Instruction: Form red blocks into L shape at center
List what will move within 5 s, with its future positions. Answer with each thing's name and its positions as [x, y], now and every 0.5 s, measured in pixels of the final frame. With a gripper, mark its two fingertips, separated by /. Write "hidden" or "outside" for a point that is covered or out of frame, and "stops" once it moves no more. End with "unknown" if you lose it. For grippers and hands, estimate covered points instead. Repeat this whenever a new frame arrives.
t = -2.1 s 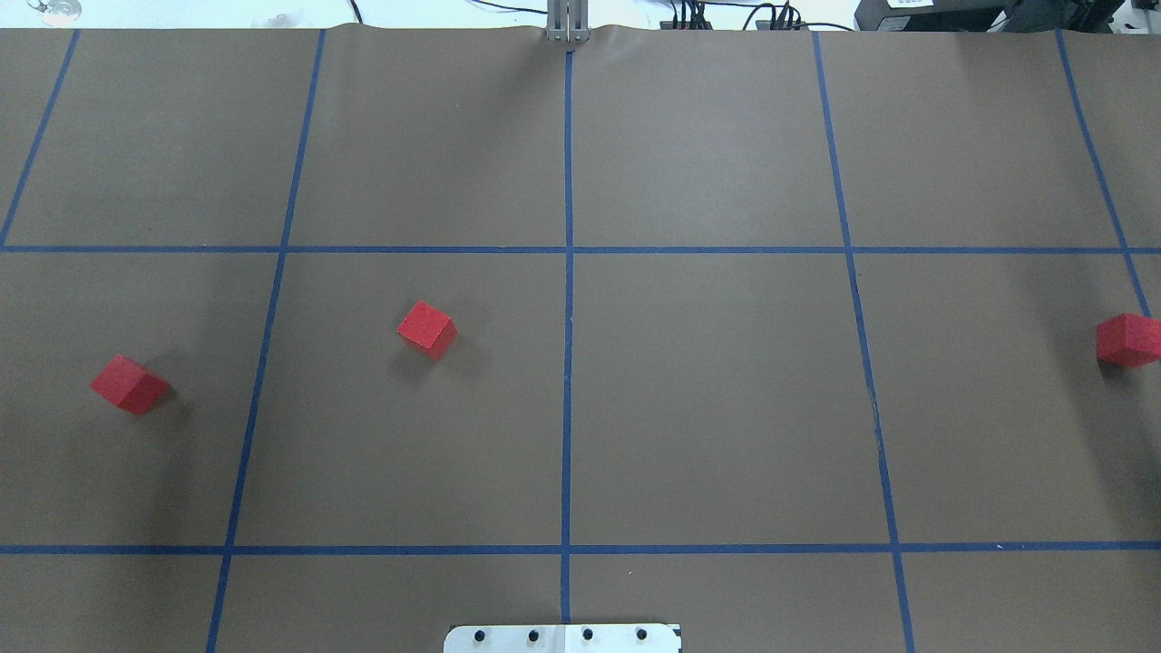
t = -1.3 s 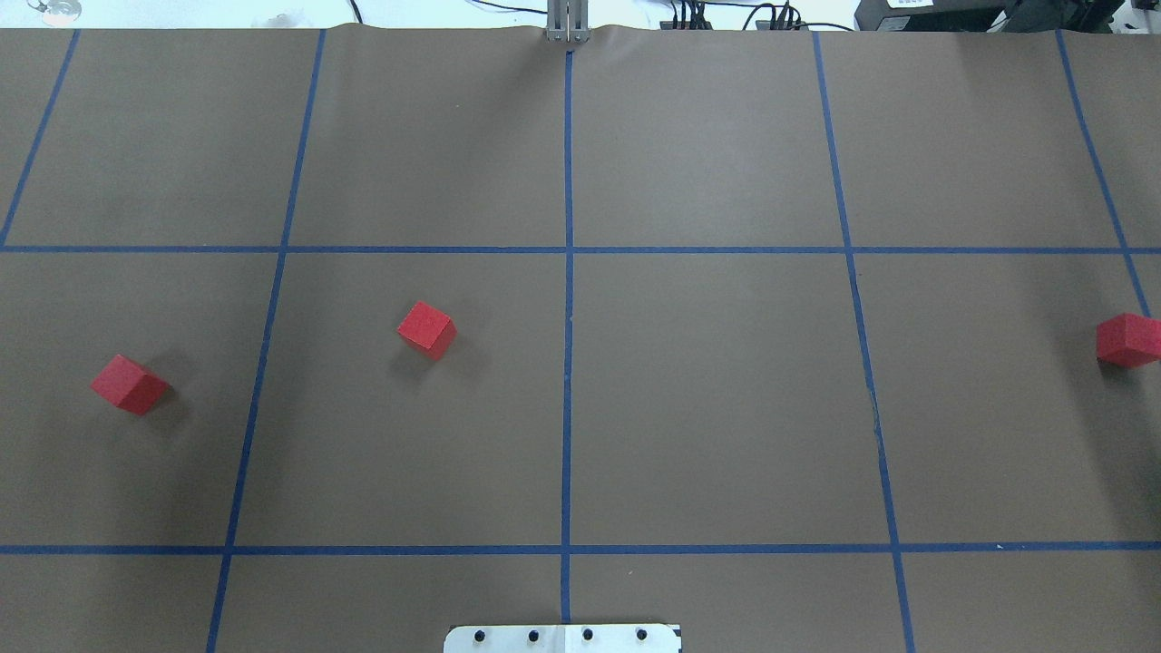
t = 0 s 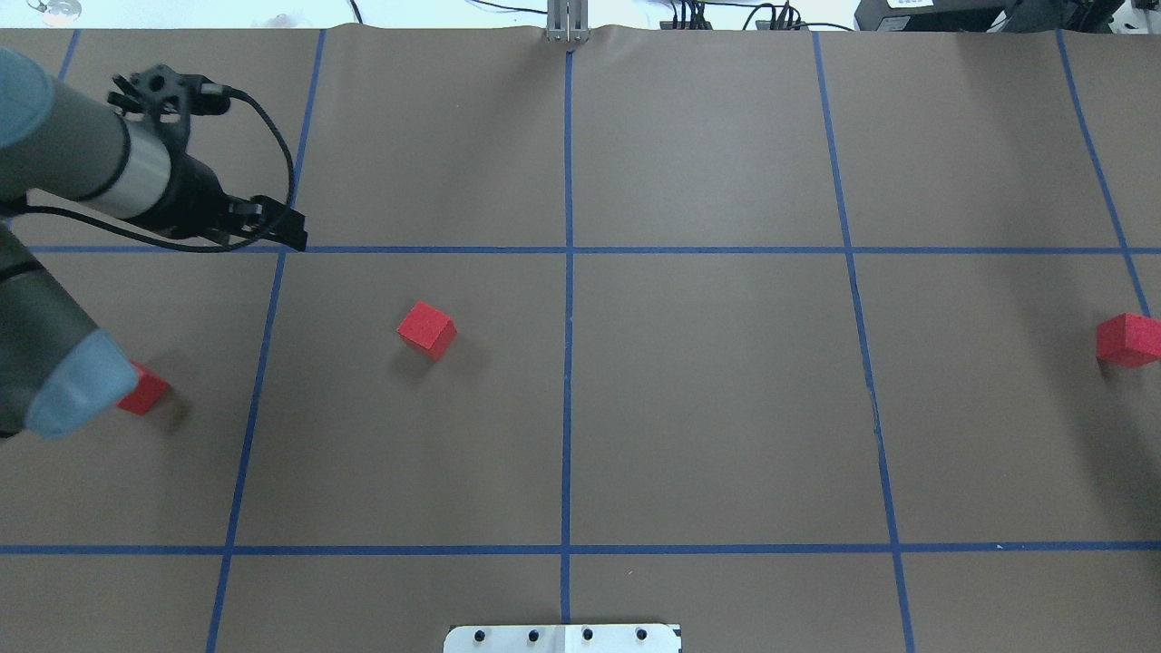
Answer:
red block: [426, 330] [426, 330] [426, 330] [426, 330] [426, 330] [426, 330] [427, 330] [433, 332] [467, 314] [529, 289] [564, 286]
robot's left gripper: [234, 239]/[304, 245] [352, 292]/[420, 302] [391, 309]/[457, 322] [391, 312]/[455, 325] [393, 313]/[456, 326] [400, 322]/[462, 335] [402, 327]/[463, 340] [409, 325]/[458, 336] [445, 307]/[482, 314] [515, 281]/[554, 282] [545, 284]/[583, 281]

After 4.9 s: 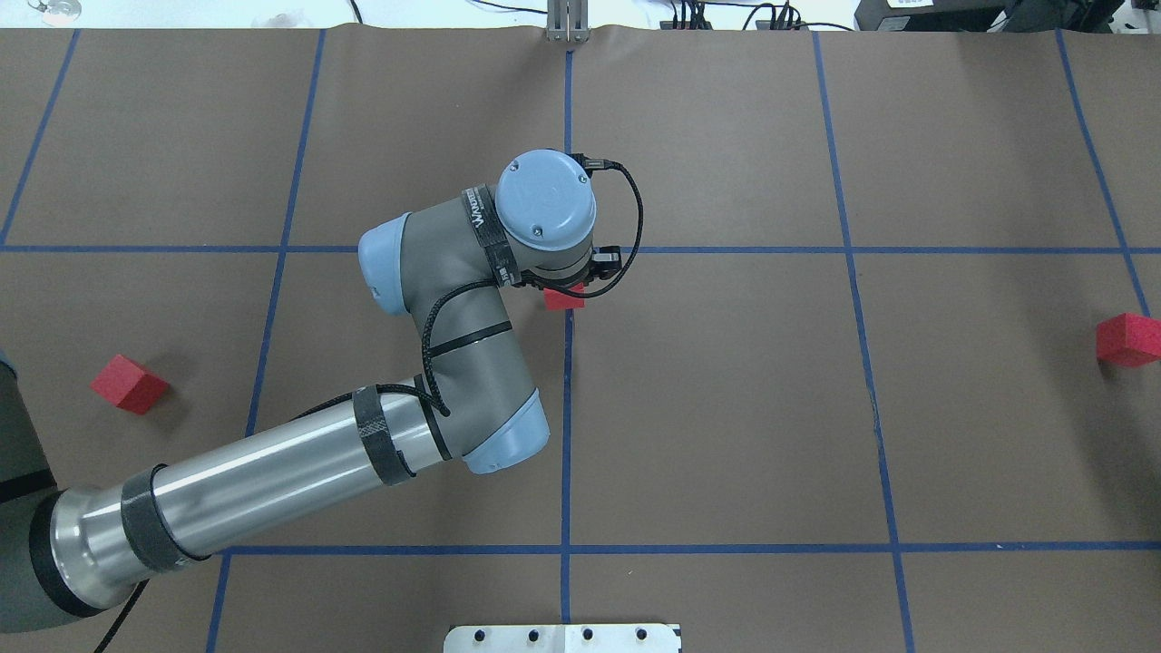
red block: [1128, 339] [1128, 339] [1128, 339] [1128, 339] [1128, 339] [1128, 339] [1128, 339] [1128, 339] [1128, 339] [1120, 332] [1052, 296]
robot's left gripper: [545, 283]/[583, 280] [546, 293]/[583, 291] [534, 292]/[592, 288] [527, 254]/[596, 247] [487, 237]/[556, 229] [471, 242]/[540, 233] [465, 241]/[533, 232] [463, 238]/[531, 228] [462, 236]/[531, 226] [460, 232]/[528, 222] [371, 212]/[442, 206]
robot's right gripper: outside outside outside outside outside [1154, 322]/outside [1132, 330]/outside [1114, 336]/outside [1110, 338]/outside [1107, 331]/[1150, 339] [1055, 288]/[1091, 291]

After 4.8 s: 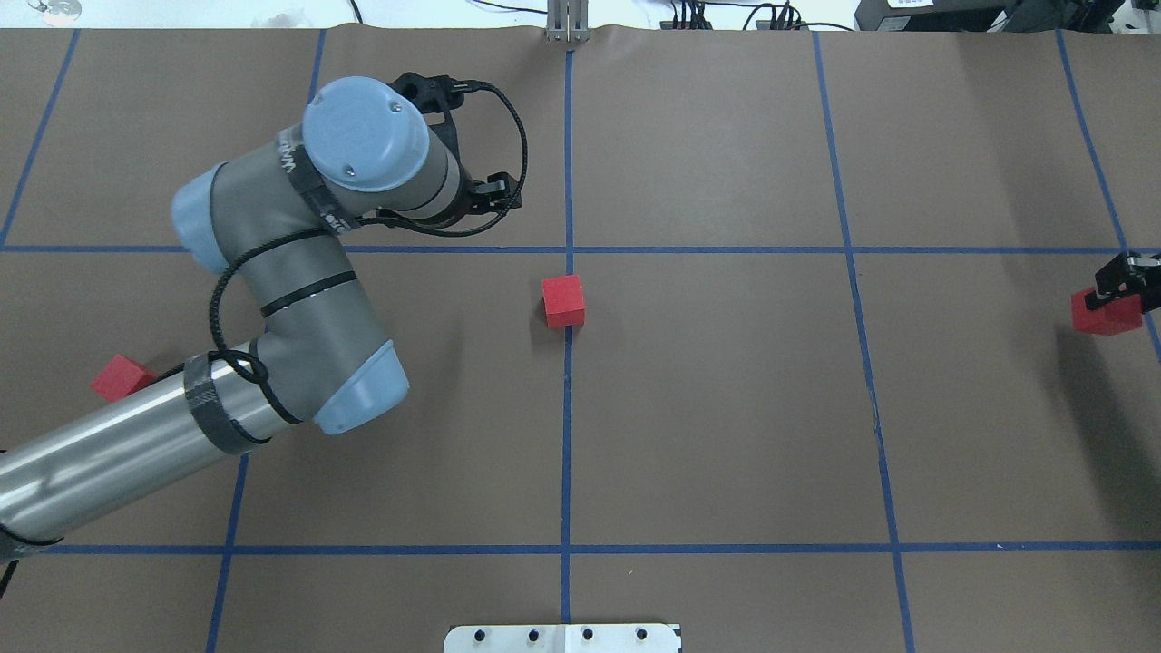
red block: [1105, 310] [972, 275] [825, 303] [682, 344] [586, 369] [574, 357] [563, 344] [564, 339] [566, 334] stops
robot's left gripper: [429, 219]/[498, 209] [249, 195]/[322, 198] [120, 176]/[197, 189] [109, 178]/[186, 192] [104, 184]/[181, 198] [102, 189]/[179, 202] stops
robot's right gripper: [1090, 307]/[1126, 313] [960, 267]/[993, 265] [774, 312]/[809, 303] [640, 363]/[679, 355] [550, 372]/[591, 369] [537, 361]/[576, 359] [543, 344]/[582, 344] [547, 336]/[585, 337] [549, 329]/[587, 330] [549, 328]/[586, 330] [543, 320]/[595, 322]

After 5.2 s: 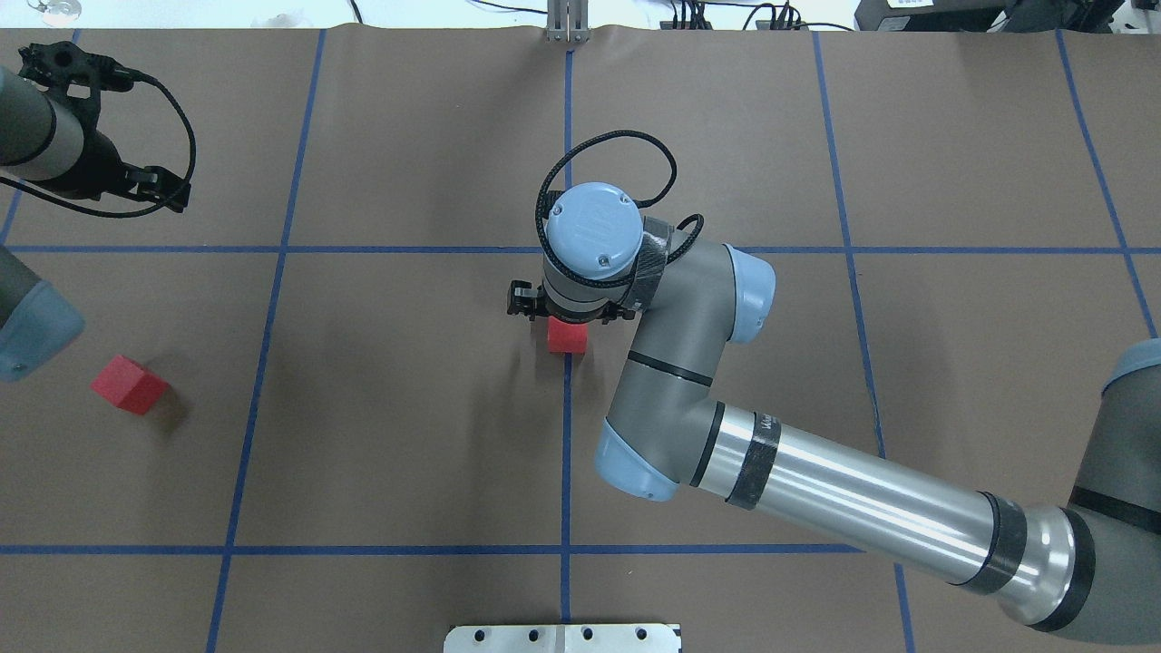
robot's left gripper: [102, 193]/[179, 205] [79, 212]/[154, 225] [41, 265]/[113, 273] [102, 324]/[166, 340] [100, 350]/[159, 376] [99, 353]/[158, 380] [98, 356]/[157, 382] [105, 354]/[163, 380] [107, 356]/[165, 382] [104, 361]/[160, 386] [113, 368]/[153, 385]
robot's right gripper: [537, 315]/[600, 317] [546, 277]/[613, 283] [635, 231]/[702, 238] [733, 211]/[799, 208] [750, 212]/[815, 207] stops

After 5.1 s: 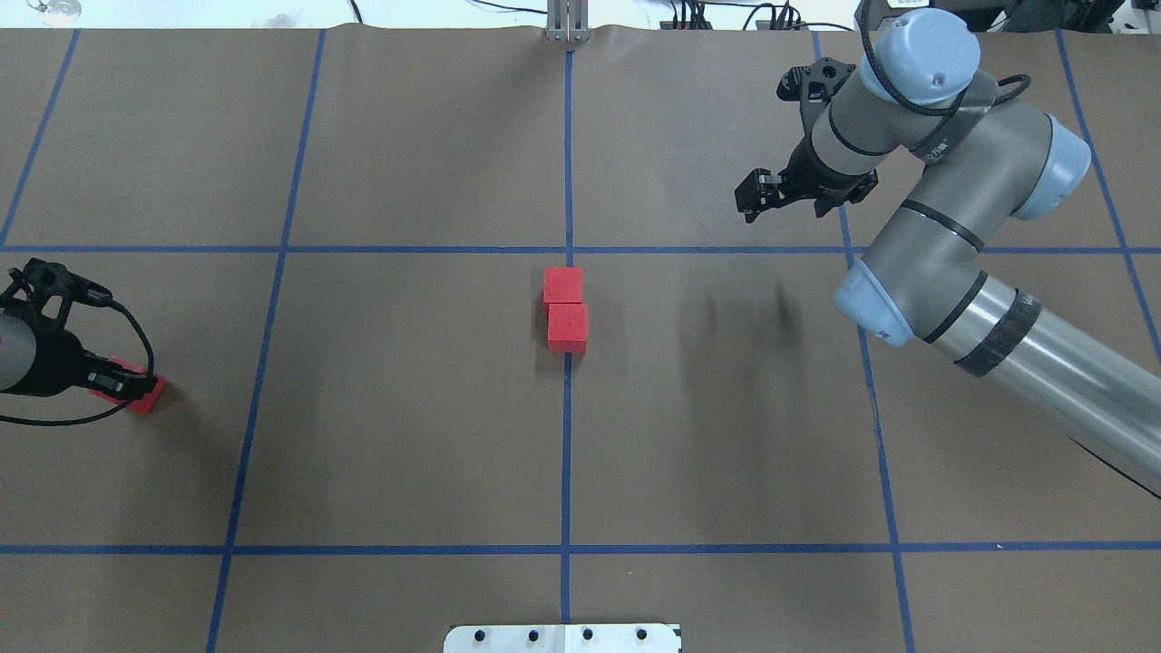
red block: [131, 385] [165, 346] [209, 282] [313, 250] [391, 257] [452, 291] [495, 304] [503, 300] [507, 293] stops
robot's left gripper: [117, 370]/[152, 385] [136, 342]/[171, 354] [189, 276]/[231, 268] [298, 256]/[326, 226] [372, 272]/[389, 237] [434, 309]/[441, 271] [492, 325]/[494, 289] [491, 316]/[493, 281] [497, 294]/[498, 259] [504, 299]/[505, 265] [507, 312]/[508, 279]
robot's right gripper: [750, 217]/[814, 212] [749, 217]/[813, 212] [750, 210]/[815, 205] [756, 204]/[820, 199] [769, 217]/[834, 212] [746, 255]/[811, 248] [717, 300]/[781, 286] [748, 276]/[815, 261] [757, 273]/[824, 257] stops

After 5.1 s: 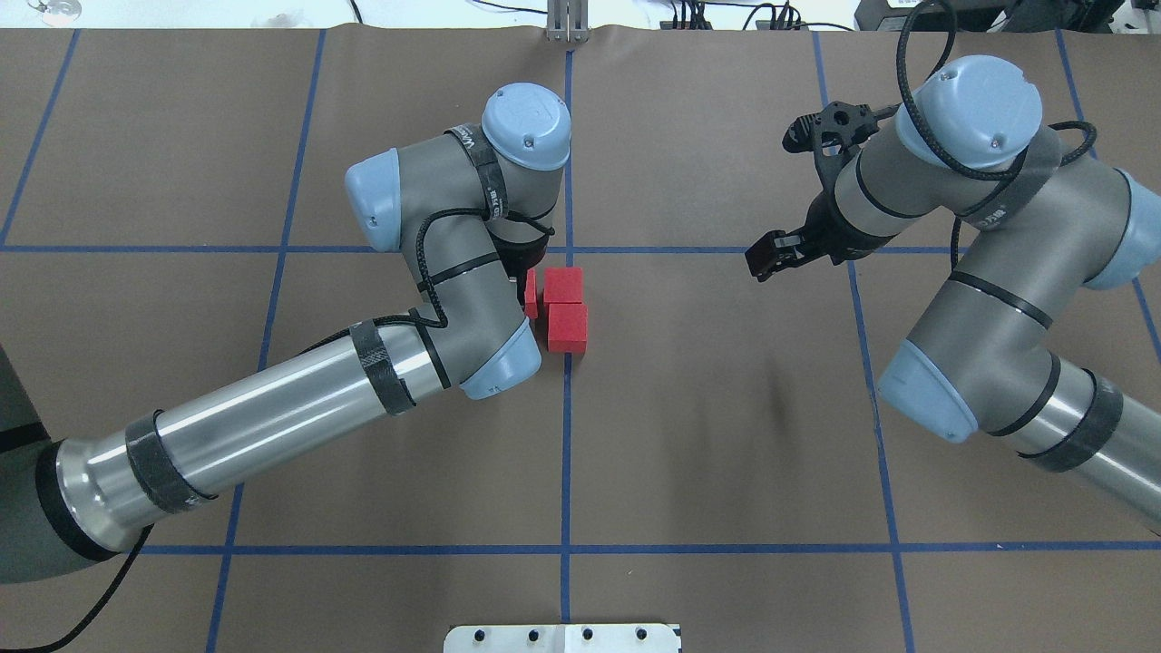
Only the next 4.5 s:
robot's left gripper: [507, 312]/[508, 279] [508, 312]/[509, 279] [512, 310]/[513, 277] [515, 309]/[516, 276] [515, 309]/[516, 276] [516, 310]/[516, 277] [520, 314]/[521, 278] [523, 321]/[525, 263] [507, 294]/[513, 236] [383, 258]/[426, 206]
robot's right gripper: [760, 274]/[828, 258] [761, 274]/[829, 259] [762, 273]/[830, 258] [763, 273]/[831, 258] [762, 274]/[830, 258] [762, 273]/[830, 258] [761, 273]/[830, 257] [762, 273]/[830, 258] [762, 271]/[832, 256] [779, 255]/[852, 241]

